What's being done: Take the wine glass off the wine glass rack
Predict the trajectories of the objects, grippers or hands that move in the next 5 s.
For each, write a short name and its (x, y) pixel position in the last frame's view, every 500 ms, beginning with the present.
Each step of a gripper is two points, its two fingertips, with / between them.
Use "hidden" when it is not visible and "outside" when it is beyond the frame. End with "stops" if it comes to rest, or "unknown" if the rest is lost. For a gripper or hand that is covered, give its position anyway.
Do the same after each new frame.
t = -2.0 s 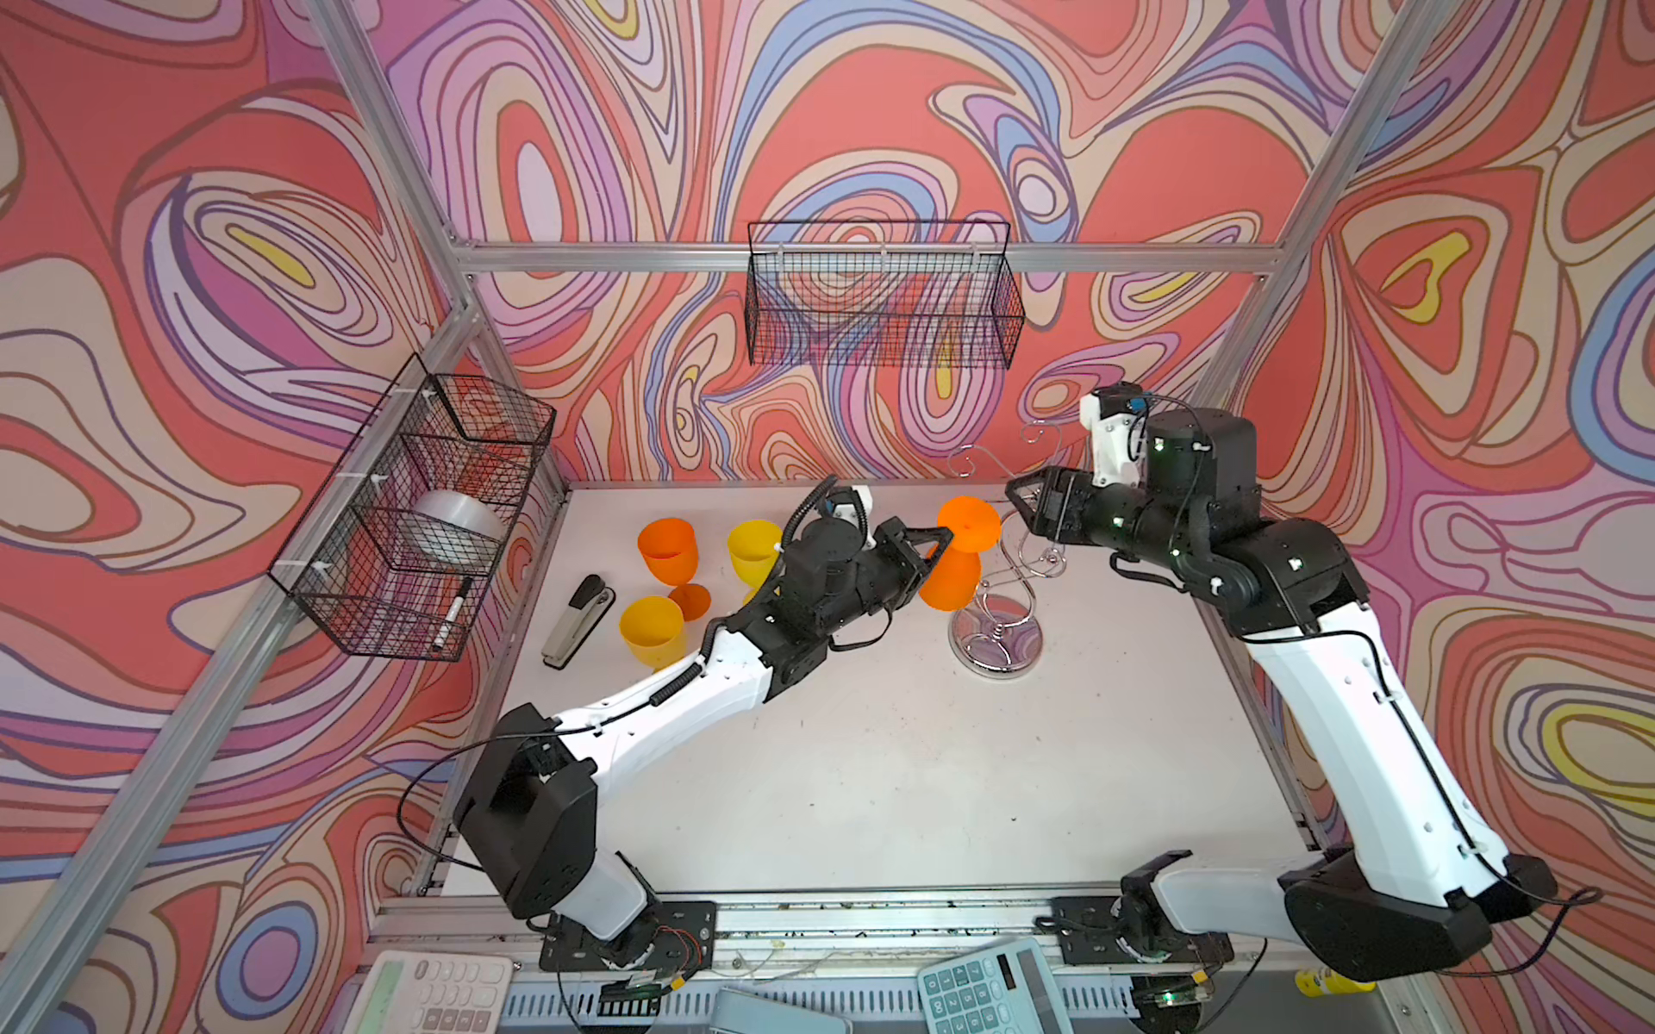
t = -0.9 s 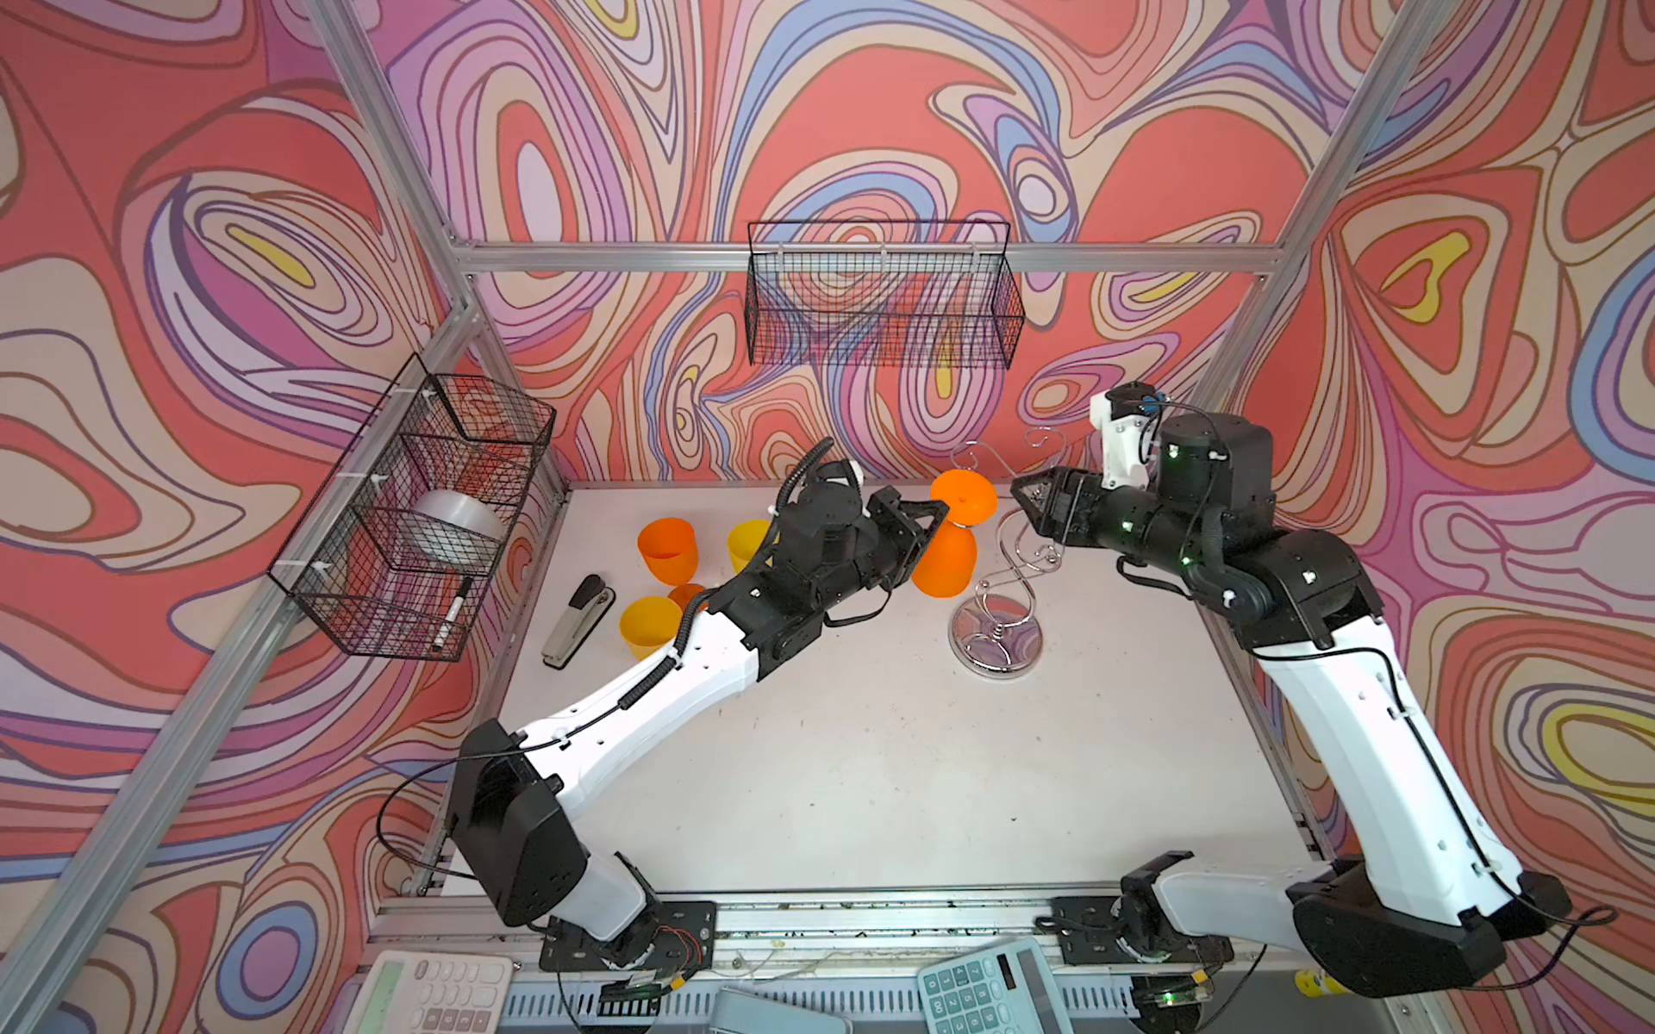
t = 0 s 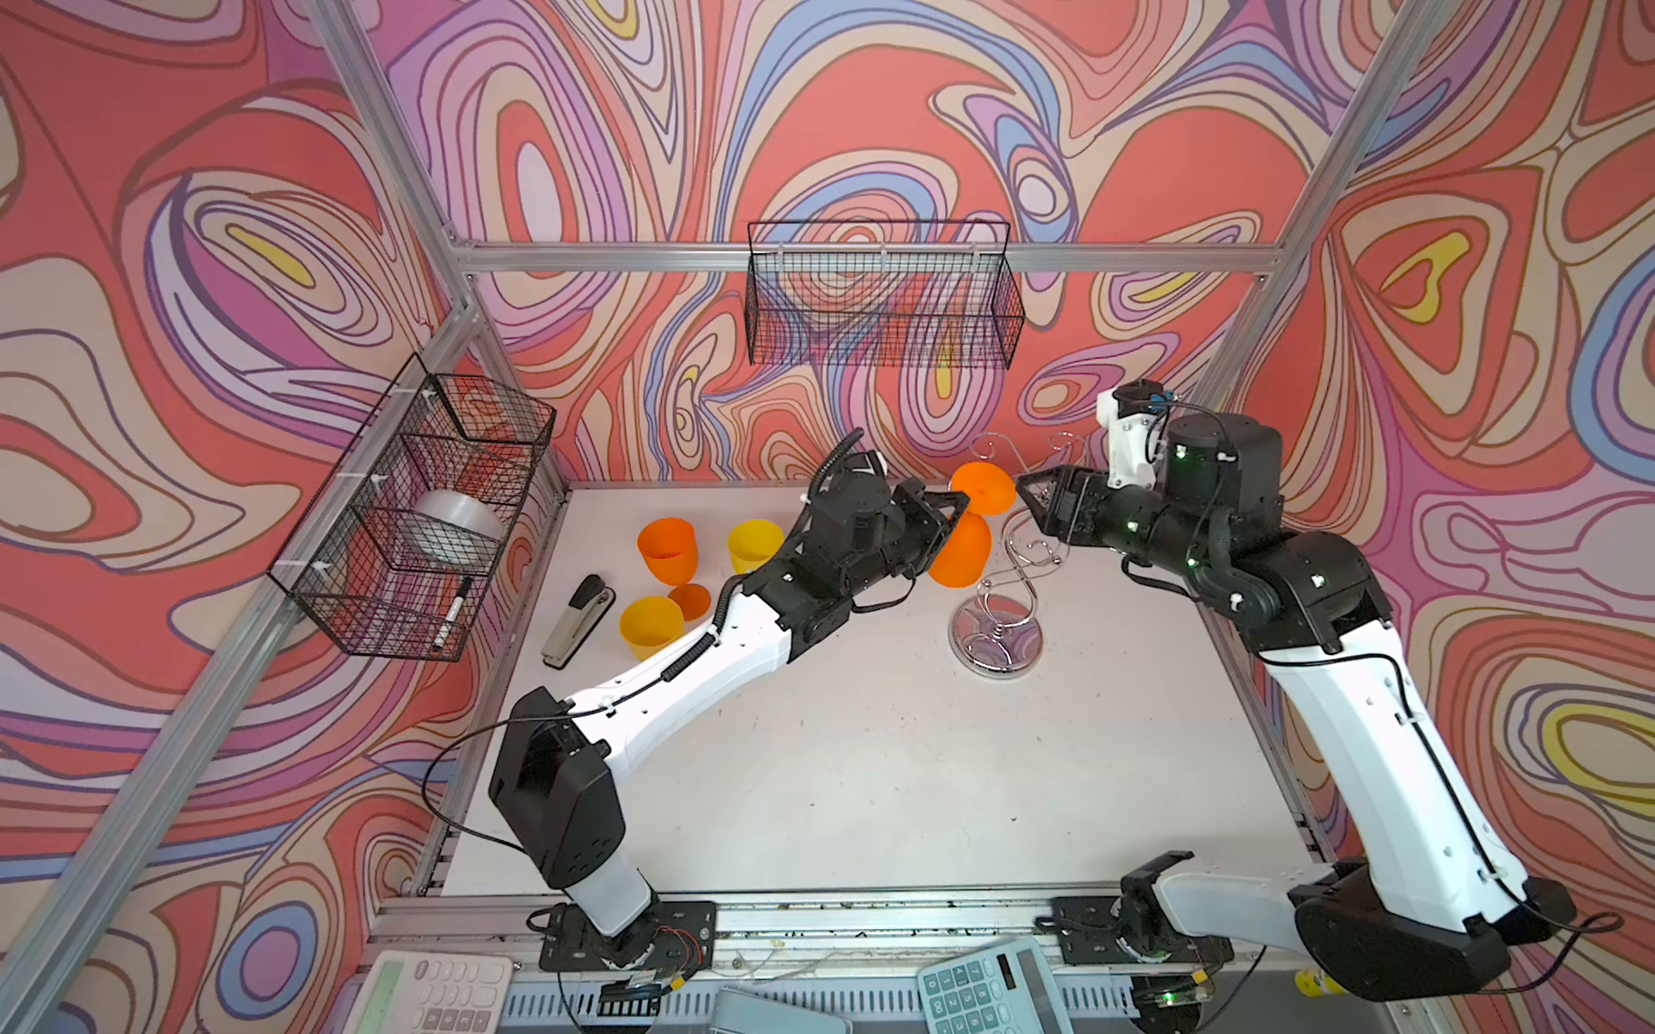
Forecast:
orange wine glass: (967, 530) (959, 522) (949, 516) (951, 515) (968, 520) (971, 532) (932, 535) (851, 506) (762, 486) (734, 478) (740, 495)
robot's left gripper: (966, 501)/(967, 500) (953, 494)/(954, 493) (943, 489)/(944, 488) (950, 486)/(951, 484) (967, 493)/(968, 492) (969, 511)/(970, 510) (936, 526)/(936, 525) (820, 486)/(819, 485) (713, 474)/(712, 473) (678, 470)/(678, 469) (683, 486)/(682, 485)
robot's right gripper: (1019, 483)/(1058, 487) (1019, 482)/(1058, 487) (1019, 482)/(1058, 487) (1020, 482)/(1059, 486) (1020, 482)/(1060, 486) (1022, 482)/(1062, 486) (1023, 484)/(1063, 488) (1010, 480)/(1047, 485) (858, 529)/(895, 525) (804, 615)/(840, 607) (788, 634)/(819, 617)

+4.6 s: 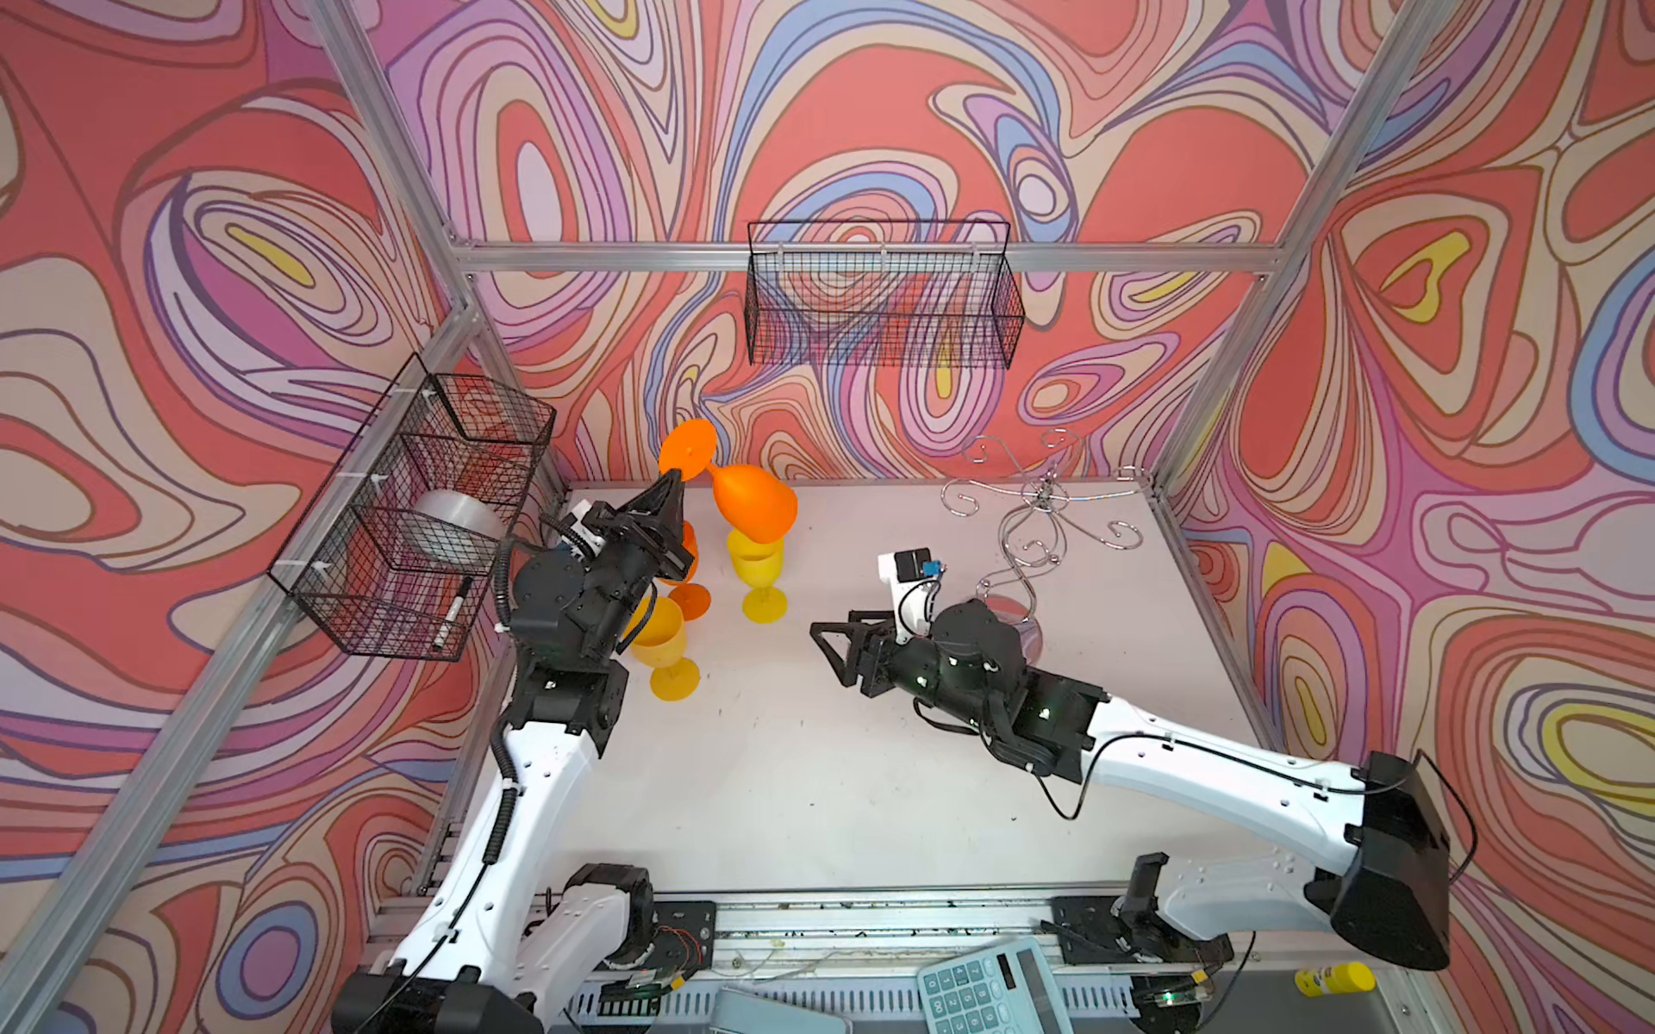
orange wine glass: (737, 486) (741, 496) (745, 506) (755, 525) (771, 539) (786, 546) (789, 547) (789, 536) (789, 525) (786, 505) (795, 495)
robot's left gripper: (680, 475)/(679, 474) (683, 487)/(682, 486) (686, 493)/(685, 492) (698, 509)/(697, 508) (717, 521)/(716, 519) (728, 525)/(728, 524) (730, 524)/(729, 523) (730, 520)/(729, 518) (728, 508)/(727, 506) (722, 490)/(721, 489) (732, 482)/(731, 481)
robot's right gripper: (811, 628)/(846, 618) (779, 644)/(811, 624) (772, 686)/(804, 657) (791, 665)/(821, 638) (790, 635)/(818, 611) (788, 625)/(816, 601) (791, 613)/(816, 591) (807, 586)/(822, 568) (813, 569)/(820, 556) (811, 554)/(816, 542) (814, 544)/(818, 537)

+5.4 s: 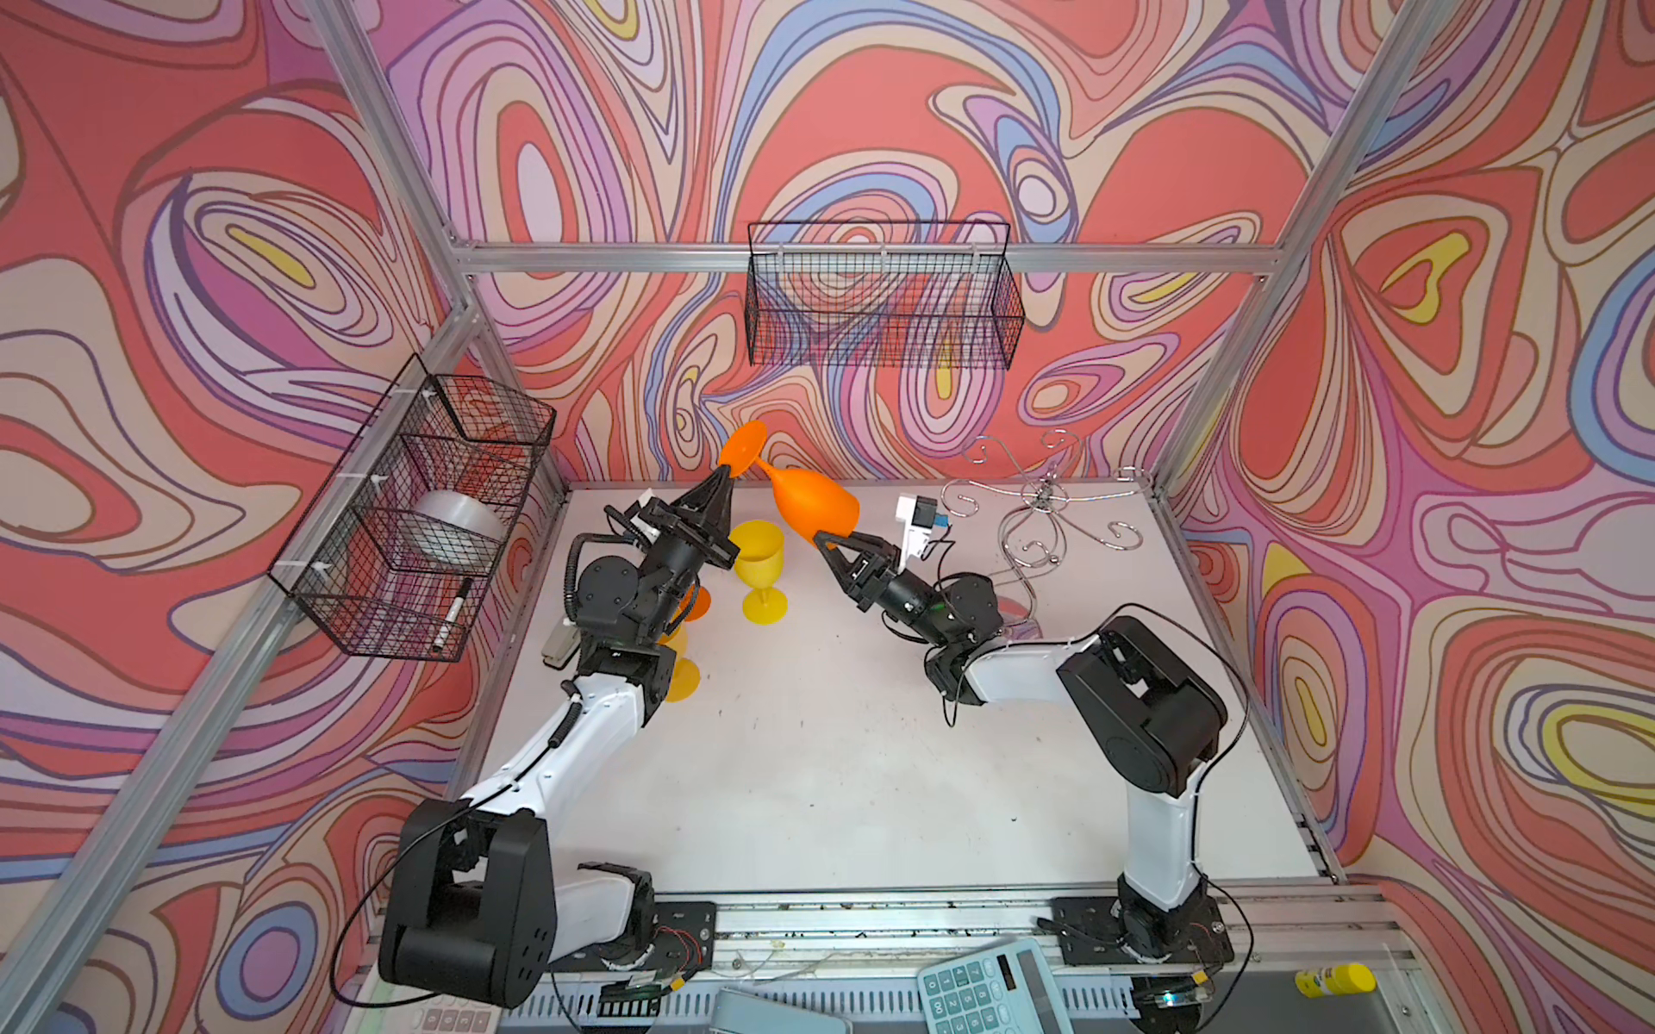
orange wine glass: (799, 489) (807, 514) (809, 520) (805, 527) (829, 540) (874, 556) (848, 636) hidden (773, 644) stops
robot's left gripper: (734, 472)/(733, 470) (748, 481)/(729, 462) (733, 471)/(701, 429) (692, 490)/(703, 445) (637, 536)/(689, 503) (636, 542)/(715, 532) (618, 545)/(703, 548) (536, 540)/(615, 512) (506, 554)/(568, 506) (543, 532)/(600, 492) (564, 523)/(620, 488)
robot's right gripper: (816, 535)/(819, 530) (816, 528)/(816, 528) (818, 534)/(818, 534) (822, 541)/(822, 541) (814, 550)/(814, 550) (868, 572)/(868, 572) (823, 658)/(823, 658) (757, 665)/(757, 665) stops

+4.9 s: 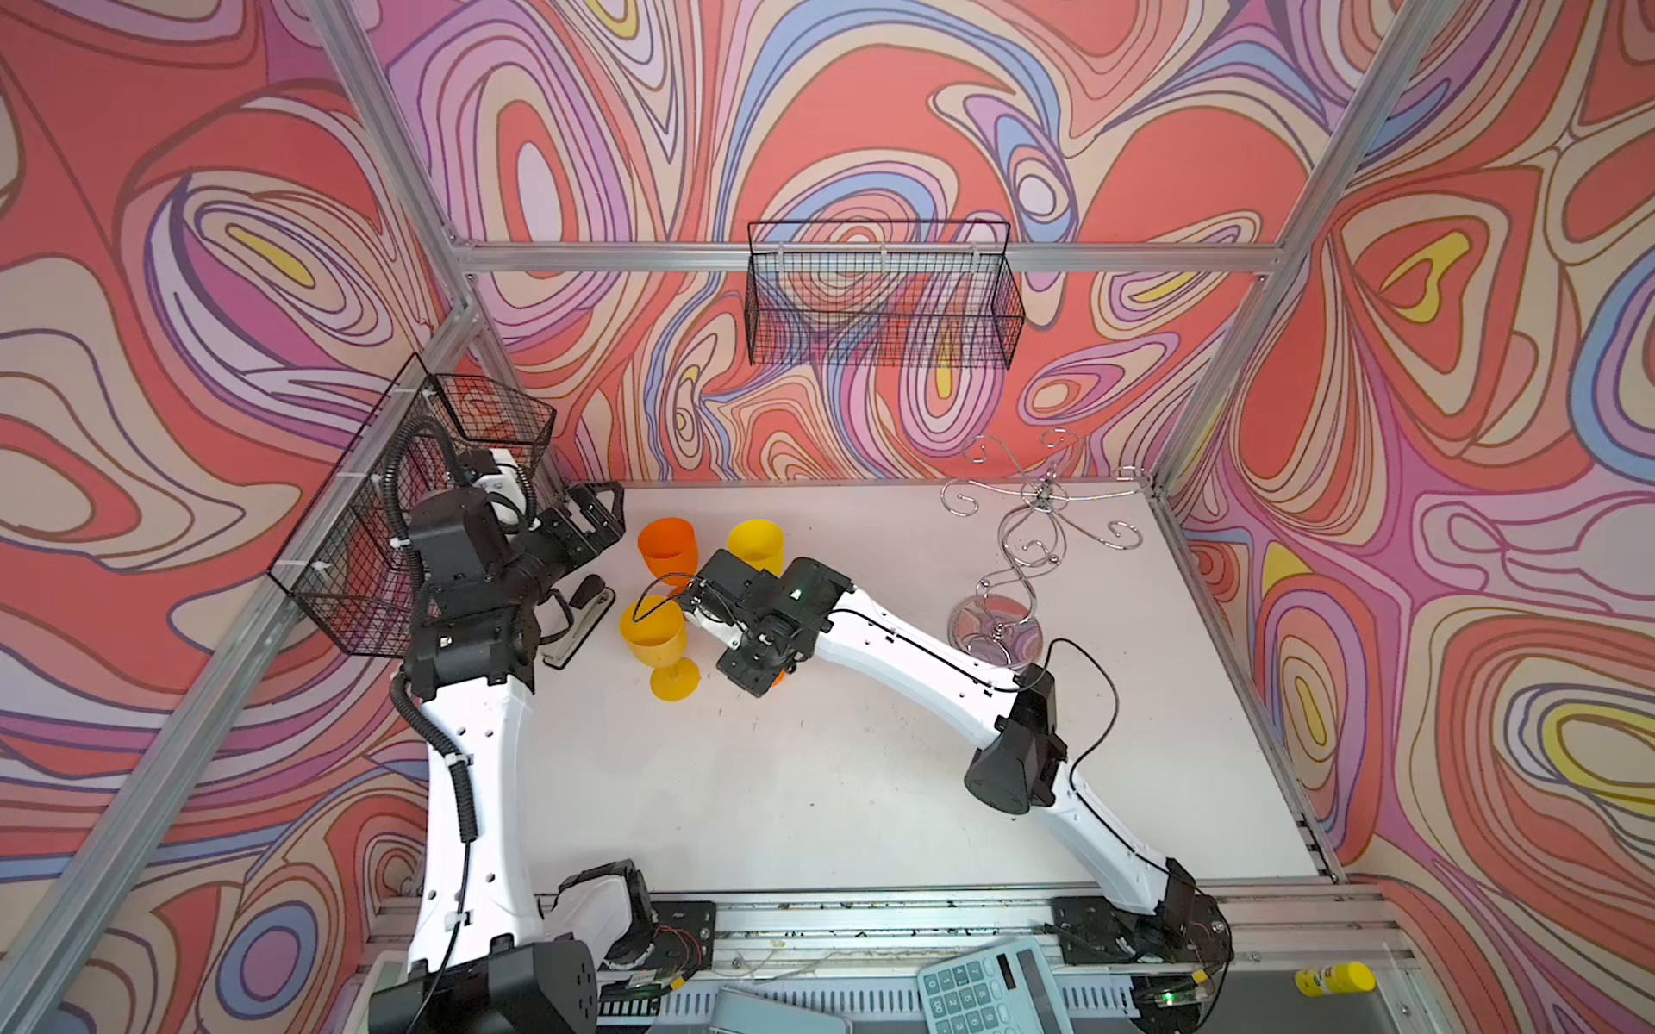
robot's left gripper: (563, 524)/(618, 488) (567, 522)/(622, 488) (569, 507)/(626, 474) (579, 481)/(641, 455) (585, 458)/(659, 446) (563, 540)/(644, 529) (591, 556)/(665, 542) (618, 547)/(691, 539) (624, 543)/(696, 536) (614, 564)/(686, 553) (642, 600)/(712, 598)
robot's right gripper: (751, 664)/(752, 663) (751, 673)/(753, 670) (733, 675)/(752, 650) (714, 620)/(751, 576) (797, 527)/(869, 478) (1076, 521)/(1175, 509) (1173, 550)/(1275, 569) (1070, 465)/(1170, 470) (1220, 423)/(1306, 453) (1205, 550)/(1275, 589) (1169, 598)/(1231, 632)

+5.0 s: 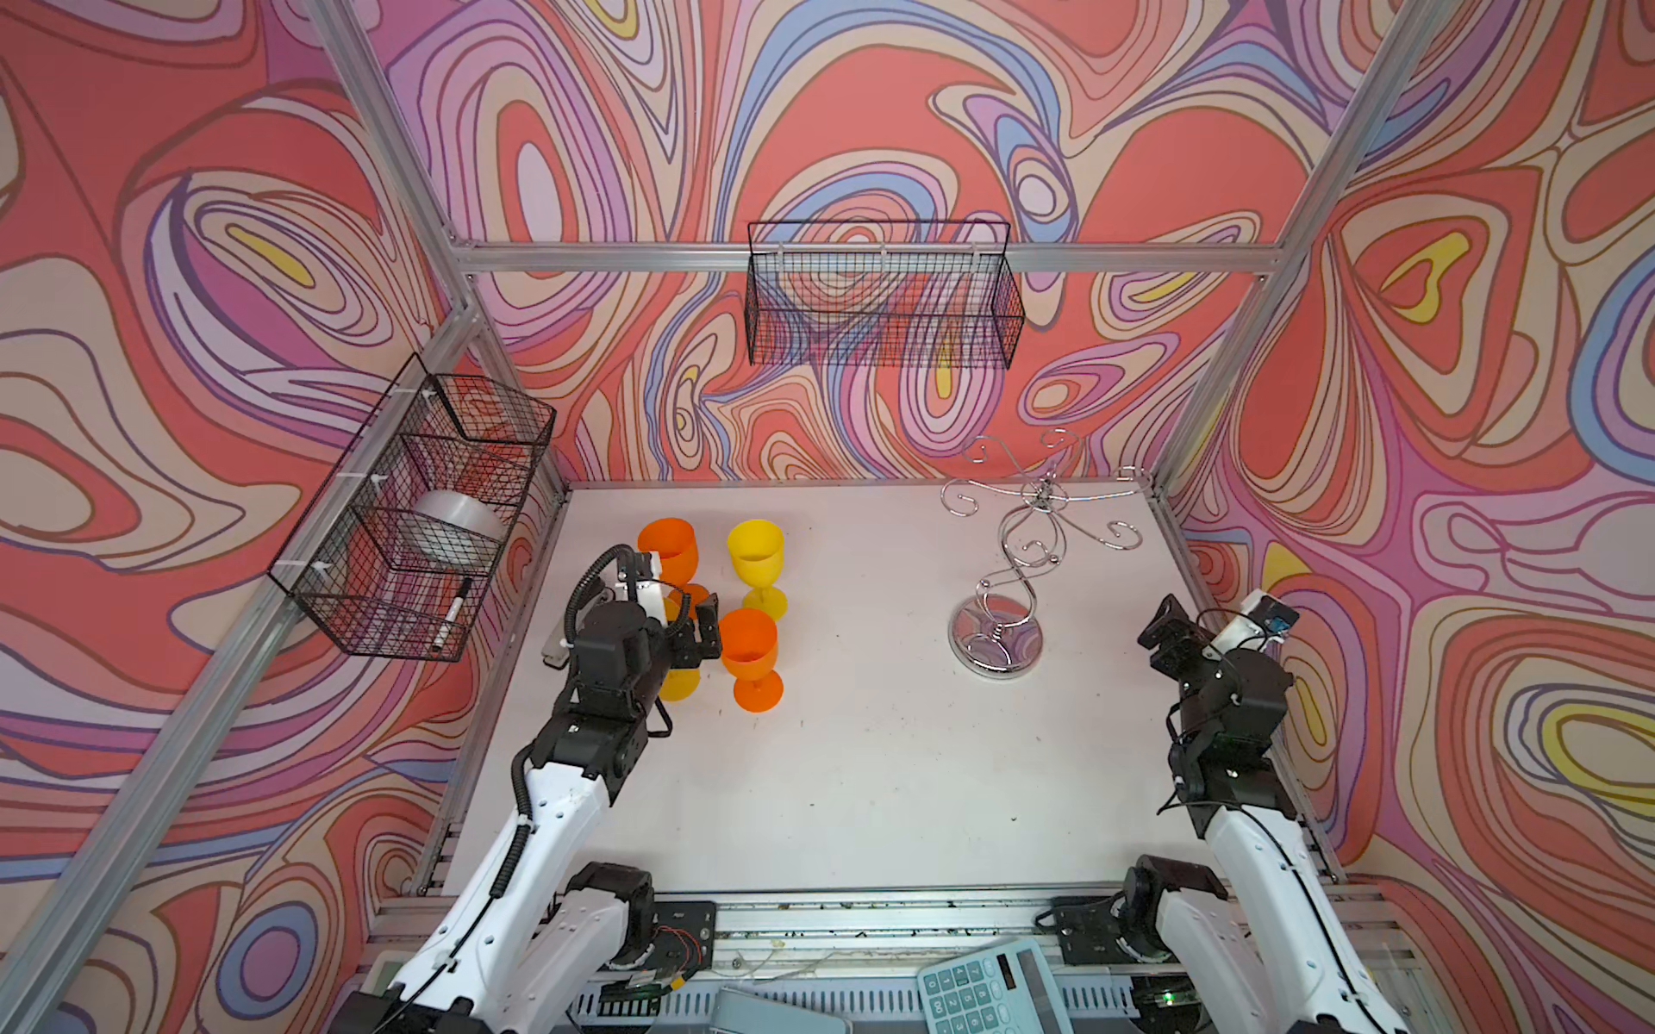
robot's left gripper: (642, 600)/(712, 598) (622, 619)/(694, 615) (564, 633)/(639, 609) (587, 621)/(660, 604) (529, 631)/(602, 599) (520, 650)/(589, 612) (507, 663)/(574, 619) (516, 677)/(581, 636) (548, 661)/(612, 628) (558, 659)/(621, 629) (570, 654)/(634, 627)
robot's right gripper: (1169, 598)/(1231, 632) (1103, 604)/(1166, 623) (1094, 608)/(1157, 625) (1086, 611)/(1149, 626) stops

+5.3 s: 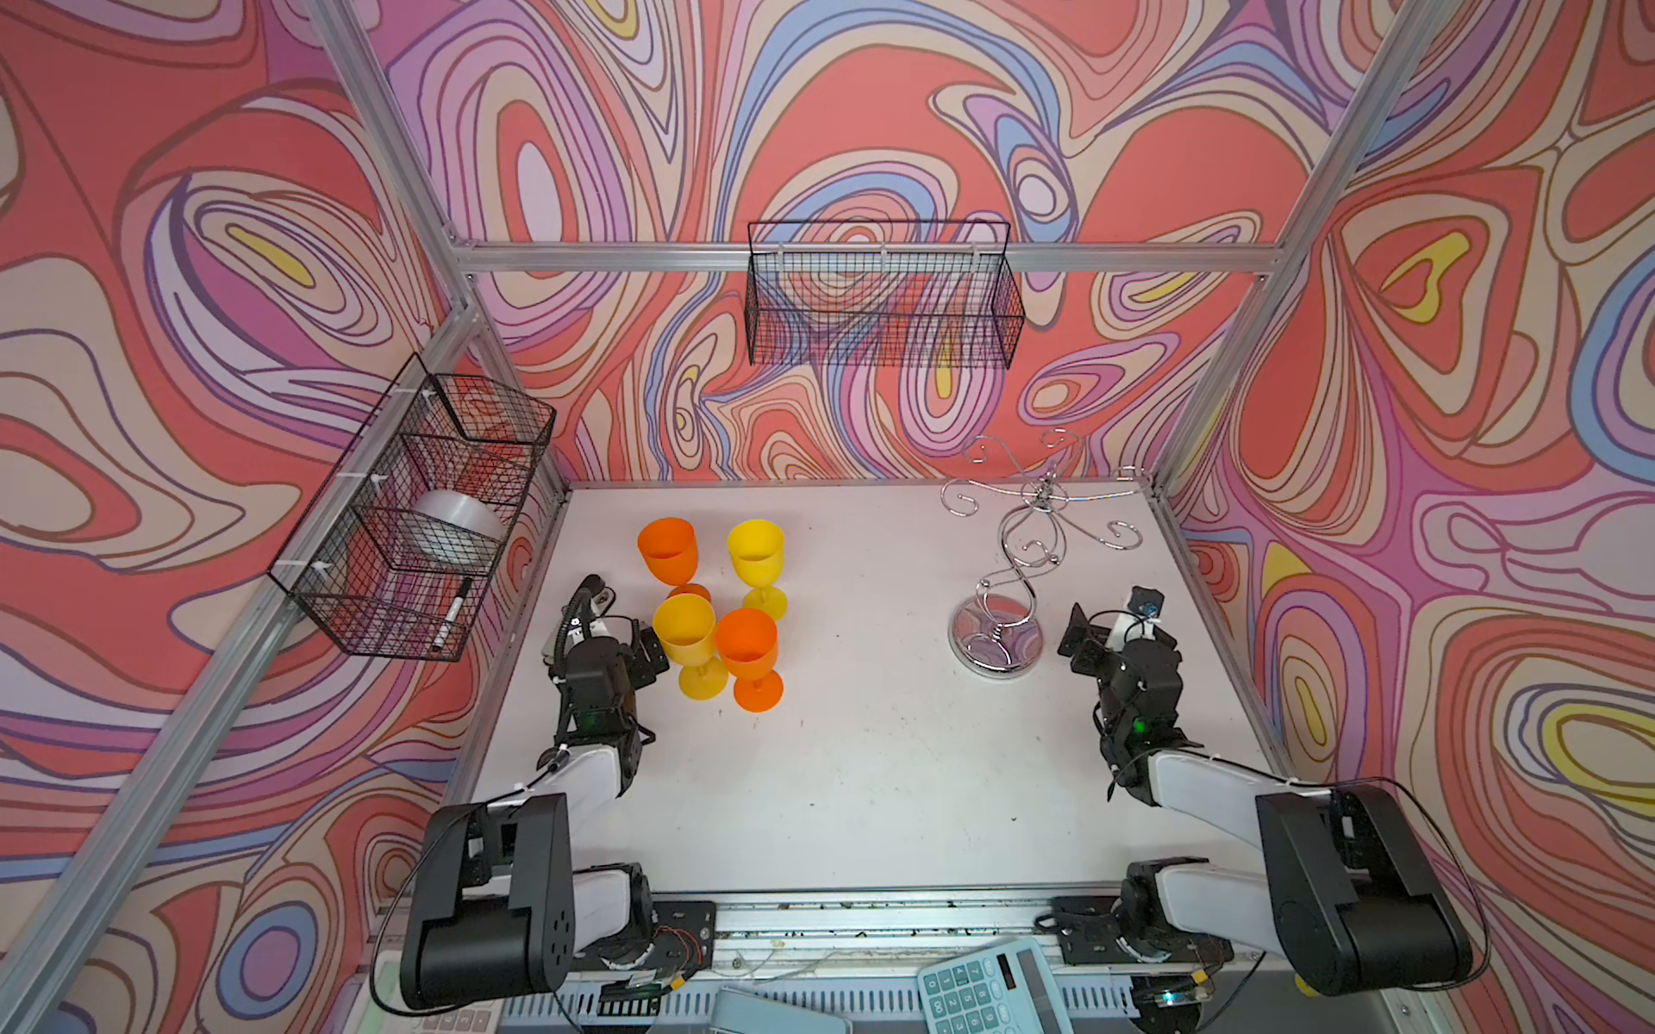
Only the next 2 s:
robot's left gripper: (579, 650)/(642, 626) (590, 643)/(652, 622) (597, 640)/(658, 621) (625, 635)/(687, 626) (620, 632)/(683, 623)
robot's right gripper: (1074, 607)/(1136, 620) (1069, 608)/(1131, 620) (1061, 603)/(1121, 612) (1050, 601)/(1109, 607) (1048, 592)/(1107, 599)

